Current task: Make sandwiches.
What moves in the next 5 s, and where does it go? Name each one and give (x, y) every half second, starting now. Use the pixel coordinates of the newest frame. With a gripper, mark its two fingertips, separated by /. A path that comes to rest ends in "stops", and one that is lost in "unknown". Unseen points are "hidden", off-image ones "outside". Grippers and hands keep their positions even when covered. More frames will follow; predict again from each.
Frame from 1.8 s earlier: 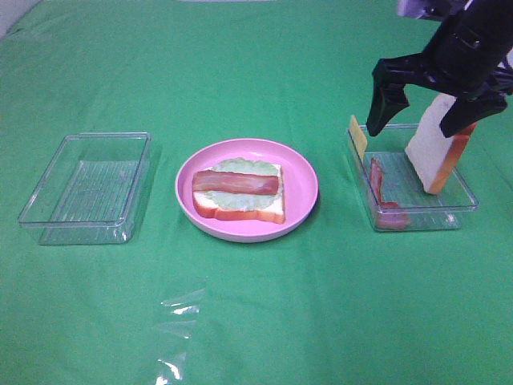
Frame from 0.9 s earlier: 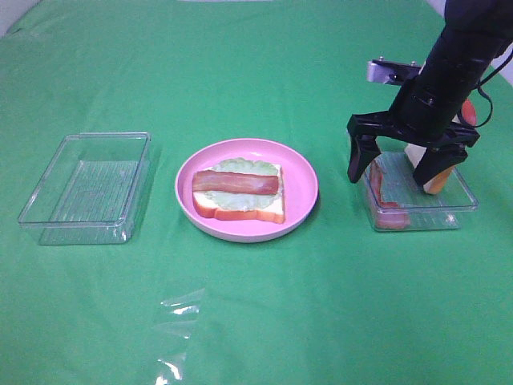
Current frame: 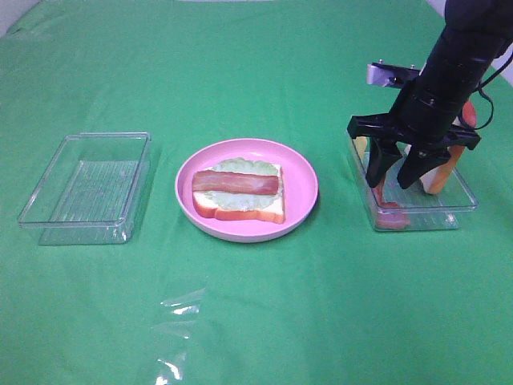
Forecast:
bacon strip: (382, 197) (384, 199) (388, 190) (366, 118) (286, 114) (219, 124) (189, 156) (206, 170) (233, 174) (240, 179) (241, 181)
black robot gripper: (372, 187)/(403, 188) (379, 187)/(386, 187) (380, 167)/(384, 168) (376, 96)/(381, 100) (294, 85)/(299, 90) (223, 93)/(227, 101) (198, 136)/(202, 144) (225, 153)/(230, 159) (251, 154)/(263, 158) (264, 151)/(292, 151) (287, 134)/(331, 132)

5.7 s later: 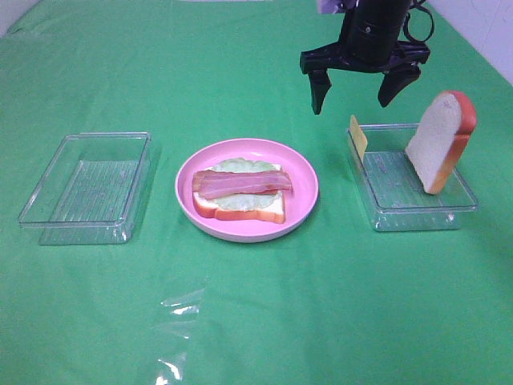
yellow cheese slice: (358, 140) (358, 140) (358, 140) (360, 140) (362, 141) (362, 139) (364, 108) (363, 76) (305, 105) (272, 125) (243, 142)
black robot gripper: (317, 113)/(383, 106) (328, 129)/(391, 131) (333, 142)/(382, 145) (351, 145)/(366, 145) (355, 146)/(361, 143) (356, 143)/(361, 140) (362, 100)/(367, 96) (360, 65)/(366, 62) (304, 96)/(309, 100) (270, 116)/(274, 121) (240, 134)/(244, 139)

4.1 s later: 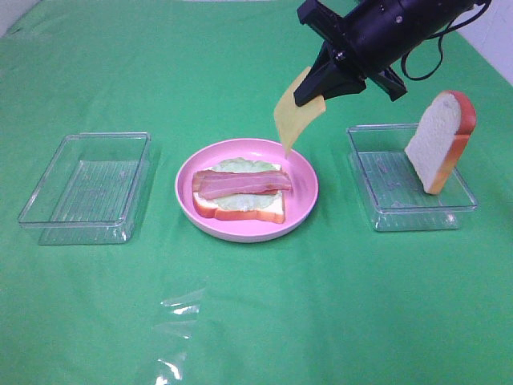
yellow cheese slice: (297, 110) (268, 127) (239, 145) (231, 157) (236, 166) (242, 176) stops
black robot gripper: (296, 101)/(301, 106) (266, 119)/(270, 124) (236, 136)/(240, 141) (233, 139)/(248, 144) (248, 133)/(281, 137) (263, 126)/(314, 131) (322, 71)/(388, 65) (420, 32)/(491, 36) (433, 61)/(499, 65) (422, 100)/(487, 102) (424, 131)/(482, 132)

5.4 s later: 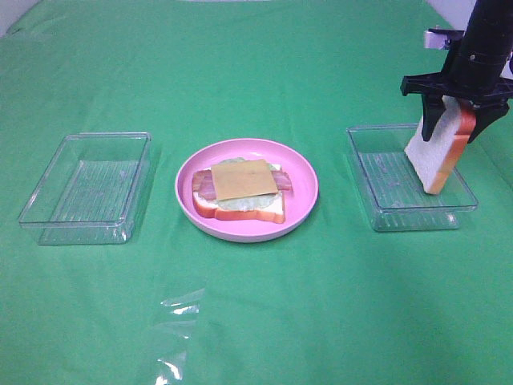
white bread slice: (440, 142) (440, 137) (441, 132) (439, 126) (403, 105) (367, 83) (318, 85) (255, 116) (232, 152) (231, 160) (236, 165)
black robot gripper: (426, 140)/(470, 142) (429, 135)/(466, 135) (433, 130)/(462, 128) (435, 124)/(455, 121) (401, 99)/(421, 101) (367, 75)/(387, 82) (320, 78)/(339, 88) (256, 111)/(275, 120) (231, 145)/(249, 156) (232, 153)/(251, 164) (266, 154)/(303, 163)

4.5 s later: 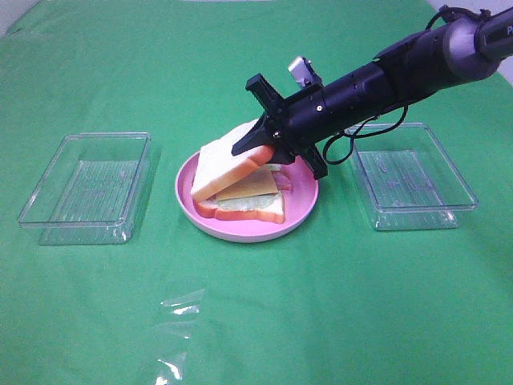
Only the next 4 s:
white bread slice: (231, 160) (237, 166) (243, 171) stops
black robot gripper: (232, 153)/(251, 164) (269, 155)/(307, 163) (305, 156)/(362, 161) (365, 158)/(435, 156) (437, 163)/(509, 163) (452, 172)/(511, 172) outside outside outside

